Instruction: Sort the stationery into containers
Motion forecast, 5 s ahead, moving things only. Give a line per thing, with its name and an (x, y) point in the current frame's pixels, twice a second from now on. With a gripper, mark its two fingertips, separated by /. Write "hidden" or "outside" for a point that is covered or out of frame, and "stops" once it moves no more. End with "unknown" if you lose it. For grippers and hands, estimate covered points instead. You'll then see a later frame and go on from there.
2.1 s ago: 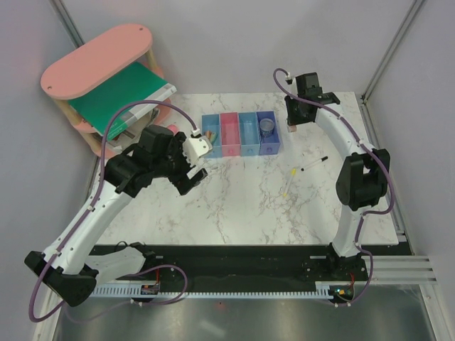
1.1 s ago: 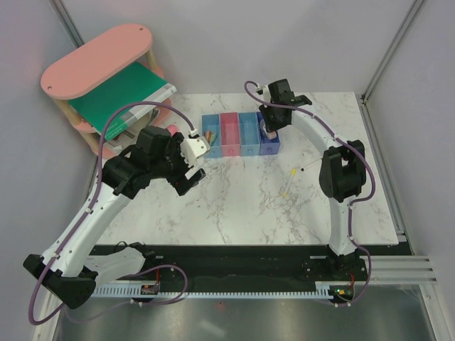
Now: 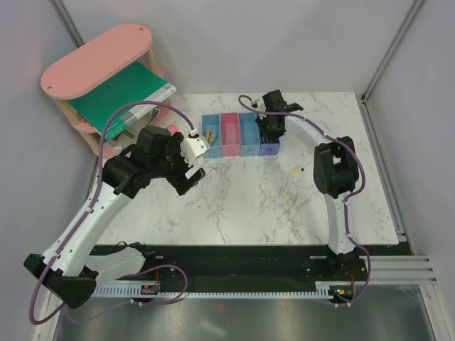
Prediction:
white marker with black cap: (314, 163) (314, 163) (314, 163) (314, 163) (313, 161) (312, 160) (311, 158) (311, 157) (308, 155) (307, 155) (305, 141)
robot's left gripper: (183, 158)/(197, 182) (183, 158)/(197, 182) (183, 159)/(196, 183) (179, 156)/(192, 181) (177, 156)/(190, 181) (178, 156)/(191, 181) (178, 155)/(191, 180) (178, 155)/(191, 180) (178, 155)/(191, 180) (177, 156)/(190, 181) (174, 163)/(188, 186)
robot's right gripper: (267, 142)/(271, 140) (265, 141)/(274, 136) (290, 116)/(302, 112) (302, 161)/(313, 161) (312, 167)/(321, 169) (305, 162)/(316, 165) (307, 157)/(319, 162) (311, 152)/(321, 155) (304, 155)/(309, 155) (306, 155)/(306, 155) (308, 144)/(308, 144)

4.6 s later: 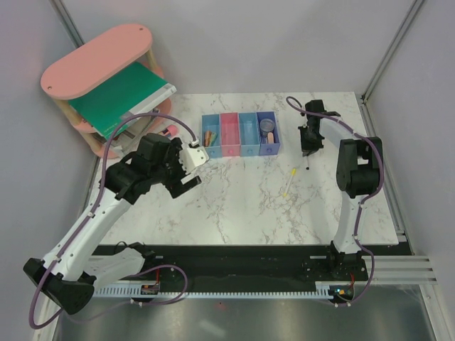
white marker with black cap: (307, 156) (305, 134) (281, 115) (257, 114) (248, 122) (251, 130) (254, 135) stops
white marker with yellow cap: (289, 182) (289, 182) (289, 182) (289, 182) (289, 182) (289, 182) (289, 182) (289, 182) (289, 182) (288, 180) (282, 158)
robot's left gripper: (176, 159)/(189, 184) (175, 161)/(189, 184) (168, 136)/(187, 151) (171, 134)/(189, 149) (171, 133)/(189, 148) (170, 132)/(188, 148) (167, 130)/(185, 148) (160, 131)/(176, 153) stops
robot's right gripper: (306, 155)/(306, 155) (306, 133)/(306, 133) (277, 105)/(277, 105) (256, 116)/(256, 116) (248, 121)/(248, 121) (246, 131)/(251, 129) (256, 128)/(267, 123) (277, 174)/(292, 171) (282, 178)/(297, 177) (287, 177)/(288, 177) (288, 176)/(288, 176)

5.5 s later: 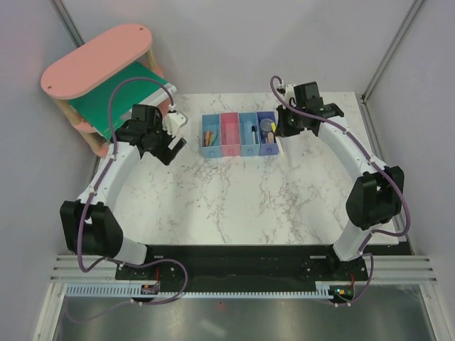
white marker with yellow cap: (277, 138) (264, 124) (251, 124) (247, 132) (250, 135) stops
clear tube with pink cap: hidden (166, 133) (166, 133) (166, 133) (166, 133) (166, 133) (167, 134) (172, 138) (184, 155) (182, 165) (182, 167)
robot's left gripper: (156, 141)/(173, 157) (152, 130)/(168, 145) (149, 128)/(163, 144) (152, 131)/(165, 147) (148, 131)/(161, 147) (152, 136)/(163, 153) (157, 142)/(163, 153) (160, 146)/(167, 156) (171, 165)/(176, 177) (163, 171)/(170, 186) (163, 173)/(174, 185)
robot's right gripper: (277, 134)/(277, 134) (256, 112)/(256, 112) (246, 115)/(246, 115) (246, 129)/(248, 128) (242, 131)/(251, 127) (241, 131)/(251, 128) (241, 131)/(251, 128) (242, 132)/(252, 129) (245, 136)/(255, 132) stops

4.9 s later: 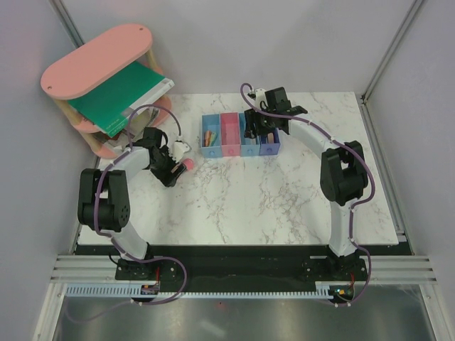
clear tube with pink cap: (182, 167) (182, 168) (180, 167) (179, 166) (178, 164) (182, 151) (208, 149) (214, 143) (215, 142) (216, 145) (218, 146)
robot's left gripper: (163, 172)/(174, 185) (163, 181)/(176, 191) (162, 173)/(175, 182) (165, 171)/(177, 179) (166, 171)/(176, 178) (163, 152)/(174, 162) (189, 146)/(196, 161) (194, 140)/(201, 155) (194, 138)/(201, 153) (195, 139)/(202, 154) (200, 142)/(206, 157)
robot's right gripper: (245, 136)/(255, 132) (246, 140)/(256, 136) (246, 141)/(256, 137) (246, 140)/(256, 135) (245, 139)/(256, 134) (235, 148)/(244, 140) (229, 149)/(232, 140) (228, 151)/(228, 140) (226, 147)/(228, 136) (225, 147)/(227, 137) (223, 143)/(222, 135)

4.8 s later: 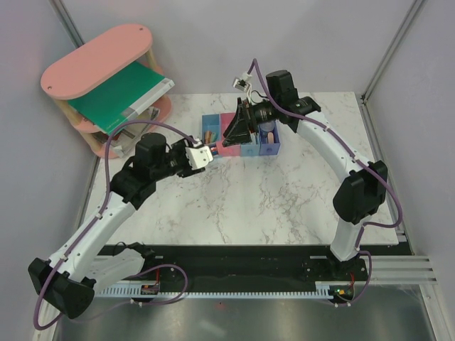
clear tube with pink cap: (217, 147) (218, 145) (219, 142) (219, 139) (214, 136) (222, 123) (230, 122) (228, 132) (228, 135) hidden (228, 133)
robot's left gripper: (197, 144)/(203, 160) (202, 140)/(208, 156) (203, 136)/(210, 152) (204, 135)/(211, 151) (199, 130)/(210, 157) (186, 155)/(195, 181) (181, 167)/(189, 194) stops
robot's right gripper: (224, 144)/(224, 136) (223, 143)/(222, 135) (222, 144)/(222, 136) (222, 142)/(221, 138) (220, 141)/(220, 138) (228, 121)/(235, 115) (238, 126)/(245, 117) (232, 143)/(236, 134) (231, 146)/(234, 135) (230, 144)/(235, 126) (234, 130)/(241, 112)

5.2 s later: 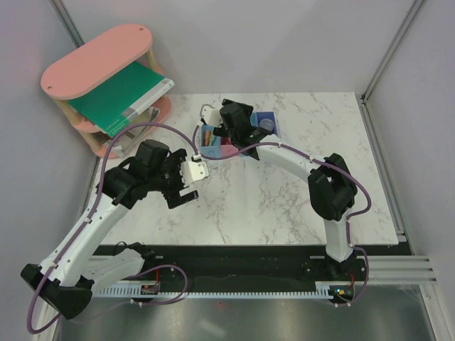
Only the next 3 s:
robot's left gripper: (182, 170)/(190, 197) (181, 170)/(189, 197) (167, 139)/(187, 158) (157, 136)/(178, 149) (154, 144)/(176, 158) (154, 145)/(176, 159) unknown
robot's right gripper: (237, 123)/(243, 104) (236, 138)/(243, 119) (265, 125)/(284, 109) (311, 142)/(336, 123) (310, 151)/(334, 133) (307, 150)/(331, 133) unknown

